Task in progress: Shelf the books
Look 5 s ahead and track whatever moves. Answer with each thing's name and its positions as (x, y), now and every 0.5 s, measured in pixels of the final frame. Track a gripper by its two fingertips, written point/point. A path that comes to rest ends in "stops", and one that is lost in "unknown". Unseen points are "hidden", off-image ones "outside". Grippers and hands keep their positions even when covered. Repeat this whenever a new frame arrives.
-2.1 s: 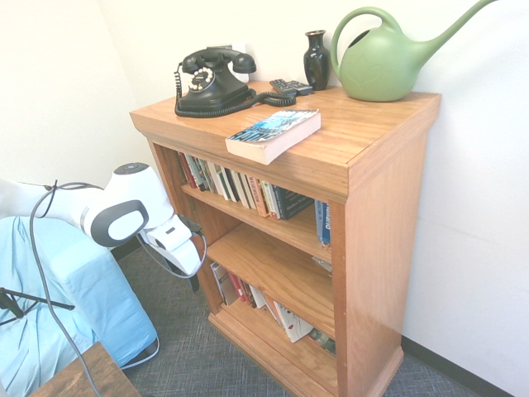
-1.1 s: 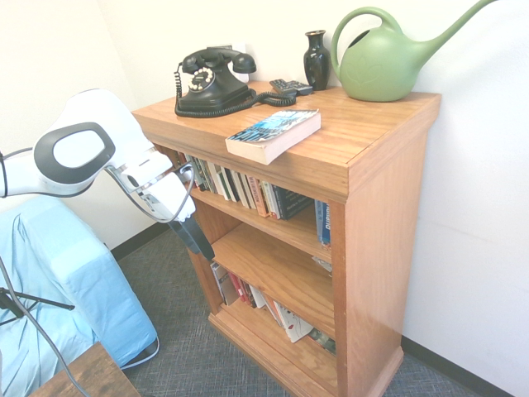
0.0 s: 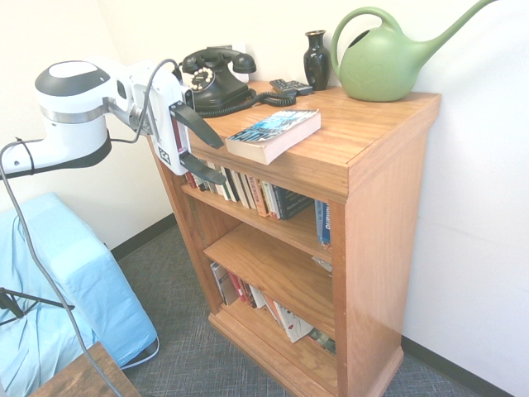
blue paperback book: (274, 135) (274, 135) (274, 135) (274, 135) (274, 135) (276, 133) (260, 135) (240, 138) (213, 190) (202, 242) (236, 264)
gripper: (218, 142)/(222, 177) (240, 144)/(243, 179) (254, 135)/(256, 171) (257, 130)/(260, 165) (261, 126)/(264, 162) (264, 138)/(265, 156) (264, 145)/(265, 153) (221, 161)/(222, 167) (174, 227)/(175, 229) (190, 286)/(188, 285) (226, 307)/(222, 306)

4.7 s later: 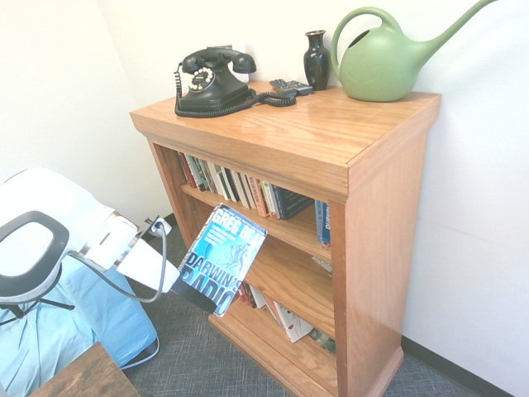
blue paperback book: (222, 260) (238, 261) (245, 253) (259, 243) (274, 233) (284, 231) (289, 231) (289, 226) (291, 223) (293, 220) (300, 219)
gripper: (209, 305)/(207, 303) (230, 303)/(226, 301) (241, 295)/(237, 294) (256, 277)/(252, 276) (274, 270)/(270, 269) (287, 267)/(282, 267) (289, 267)/(284, 267) (291, 258)/(286, 258) (291, 251)/(286, 250) (294, 250)/(289, 248) (301, 248)/(295, 246)

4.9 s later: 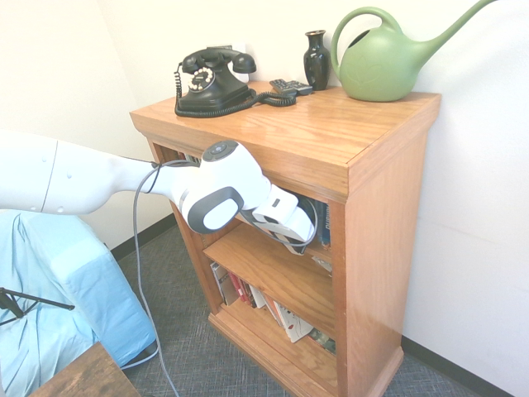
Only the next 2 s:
gripper: (299, 249)/(294, 247) (303, 247)/(298, 245) (303, 247)/(298, 245) (309, 251)/(295, 246) (302, 265)/(280, 257)

